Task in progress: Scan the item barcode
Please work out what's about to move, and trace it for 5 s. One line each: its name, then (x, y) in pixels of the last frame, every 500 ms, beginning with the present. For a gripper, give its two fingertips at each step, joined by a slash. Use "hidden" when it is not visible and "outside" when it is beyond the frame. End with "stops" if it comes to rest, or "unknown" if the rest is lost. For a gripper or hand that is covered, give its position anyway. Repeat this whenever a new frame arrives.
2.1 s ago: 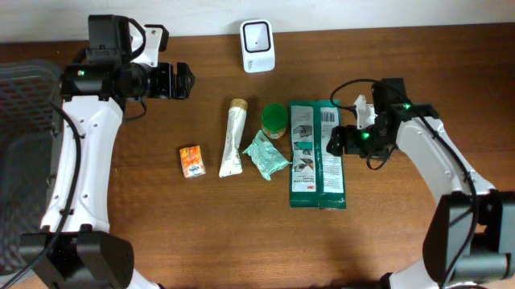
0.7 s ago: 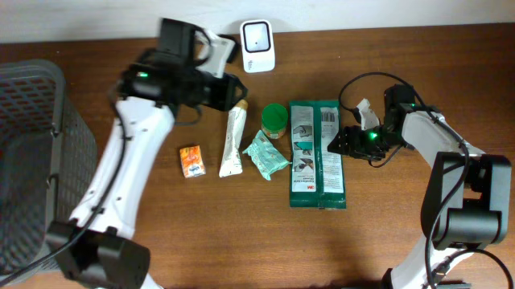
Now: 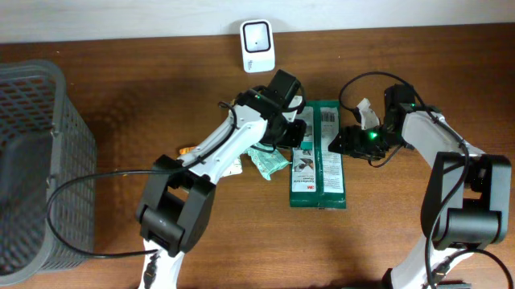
large green and white 3M packet: (317, 155) (317, 155) (316, 155) (315, 155) (321, 152) (331, 136) (291, 135) (291, 95) (294, 46) (290, 41) (295, 41)
robot's left gripper: (297, 143)/(297, 143) (302, 154)/(302, 154) (299, 157)/(299, 157) (298, 157)/(298, 157) (298, 154)/(298, 154) (246, 78)/(246, 78) (133, 80)/(167, 73) (125, 83)/(169, 74) stops
robot's right gripper: (330, 149)/(347, 153) (330, 149)/(347, 153) (324, 157)/(337, 163) (319, 159)/(324, 162) (320, 158)/(320, 158) (331, 144)/(331, 144) (294, 148)/(295, 147) (296, 108)/(296, 108) (295, 42)/(296, 41) (297, 43)/(297, 42) (304, 44)/(304, 44)

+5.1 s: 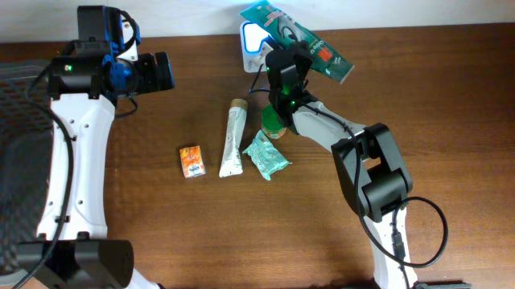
large green and white 3M packet: (297, 41) (298, 42) hidden (394, 95) (412, 131) (411, 139) (401, 140) stops
robot's right gripper: (305, 44)/(305, 44) (308, 51)/(308, 51) (357, 46)/(358, 46) (383, 115)/(383, 115) (414, 139)/(416, 141) (410, 128)/(430, 148) (375, 111)/(402, 126) (290, 110)/(320, 112) (256, 108)/(289, 96) (258, 114)/(288, 100) (262, 120)/(285, 112)

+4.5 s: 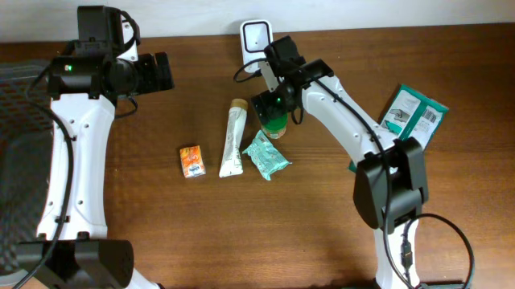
small jar with green lid: (274, 120) (274, 116) (274, 112) (274, 108) (269, 100) hidden (260, 11) (260, 14) (266, 34) (283, 81) (346, 98)
robot's right gripper: (258, 114)/(288, 100) (262, 120)/(285, 112) (267, 120)/(283, 115) (269, 101)/(283, 94) (265, 95)/(276, 85) (256, 40)/(268, 24) (253, 29)/(260, 12) (254, 28)/(259, 11) (252, 38)/(262, 20) (274, 86)/(285, 69) (341, 95)/(354, 87)

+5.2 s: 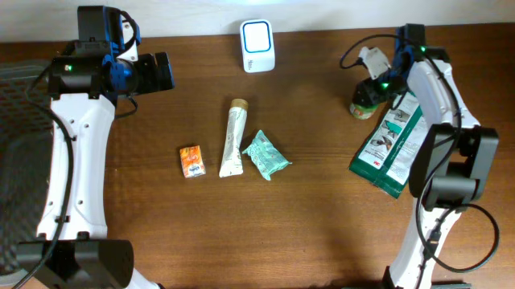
small jar with green lid: (365, 103) (372, 100) (378, 98) hidden (378, 98) stops
small mint-green pouch: (266, 155) (266, 155) (266, 155) (266, 155) (267, 155) (267, 151) (269, 149) (269, 150) (269, 150) (274, 148) (289, 116)
robot's right gripper: (357, 98)/(371, 91) (361, 98)/(390, 86) (341, 53)/(374, 54) (261, 135)/(268, 134) (250, 173)/(257, 173) (276, 159)/(283, 159) (283, 134)/(305, 130) (274, 144)/(293, 138) (269, 148)/(283, 142) (278, 150)/(278, 150) (297, 105)/(297, 105)

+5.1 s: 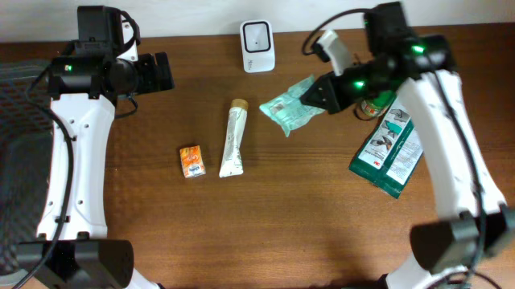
small mint-green pouch: (293, 106) (296, 94) (286, 64) (275, 34) (269, 16) hidden hidden (376, 144) (389, 150) (393, 151) (394, 151)
robot's right gripper: (304, 100)/(304, 100) (304, 85)/(304, 84) (276, 19)/(276, 19) (268, 8)/(268, 8) (267, 14)/(267, 13) (271, 9)/(271, 9) (311, 75)/(311, 75) (384, 137)/(385, 137) (391, 143)/(406, 151) (333, 102)/(358, 106) (236, 128)/(263, 130)

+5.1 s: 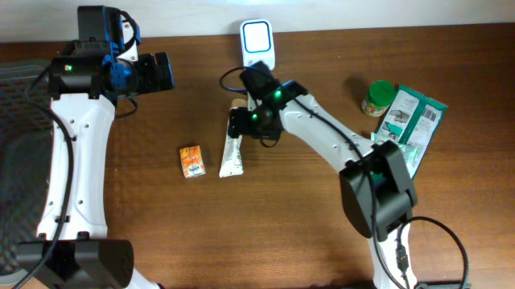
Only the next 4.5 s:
white tube with gold cap: (234, 138) (234, 138) (247, 120) (260, 102) (271, 76) (275, 40) (280, 42) (272, 41) (275, 54) (302, 90)
robot's right gripper: (229, 132)/(254, 134) (230, 146)/(235, 147) (236, 141)/(237, 141) (260, 107)/(260, 107) (271, 91)/(272, 90) (286, 35)/(287, 35) (289, 44)/(290, 44) (276, 40)/(277, 40) (281, 53)/(281, 53) (303, 85)/(303, 85)

